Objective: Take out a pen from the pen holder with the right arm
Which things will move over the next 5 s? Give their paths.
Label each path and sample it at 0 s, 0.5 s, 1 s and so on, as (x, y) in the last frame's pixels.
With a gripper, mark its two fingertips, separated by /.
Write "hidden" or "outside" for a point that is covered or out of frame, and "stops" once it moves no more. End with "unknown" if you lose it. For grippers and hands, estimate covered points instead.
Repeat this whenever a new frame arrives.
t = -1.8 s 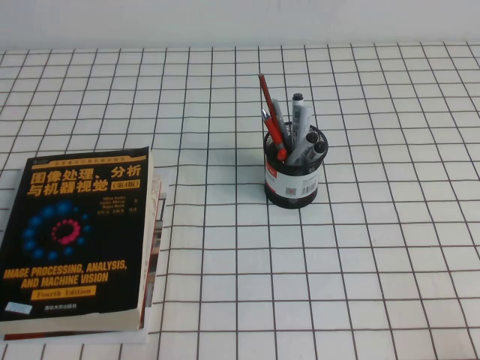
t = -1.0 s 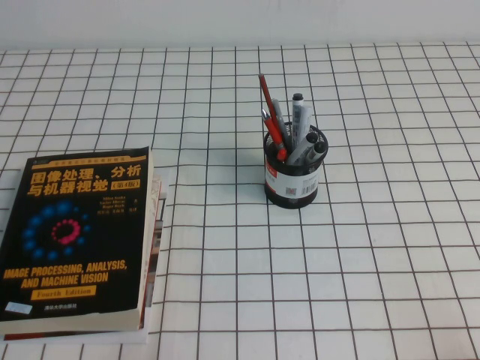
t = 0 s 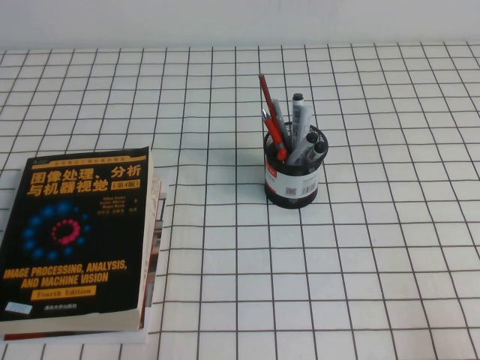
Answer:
white marker with black cap: (295, 160) (295, 160) (295, 160) (295, 160) (295, 160) (295, 160) (295, 159) (293, 157) (294, 156) (303, 144) (305, 115)
black robot gripper: outside outside outside outside (313, 166)/(335, 155) (310, 166)/(338, 154) (312, 154)/(339, 145) (311, 146)/(337, 137) (310, 141)/(330, 132) (314, 121)/(329, 117) (312, 90)/(328, 90)

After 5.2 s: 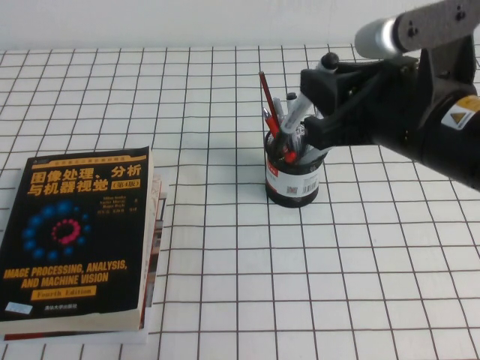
white marker with black cap: (301, 106) (212, 248) (200, 256) (188, 264) (183, 265) (180, 265) stops
black robot gripper: (308, 79)/(324, 81) (209, 204)/(224, 205) (194, 217)/(210, 217) (178, 229)/(195, 228) (203, 225)/(227, 226) (237, 216)/(271, 221) (350, 269)/(382, 275) (408, 283)/(441, 291) outside outside outside

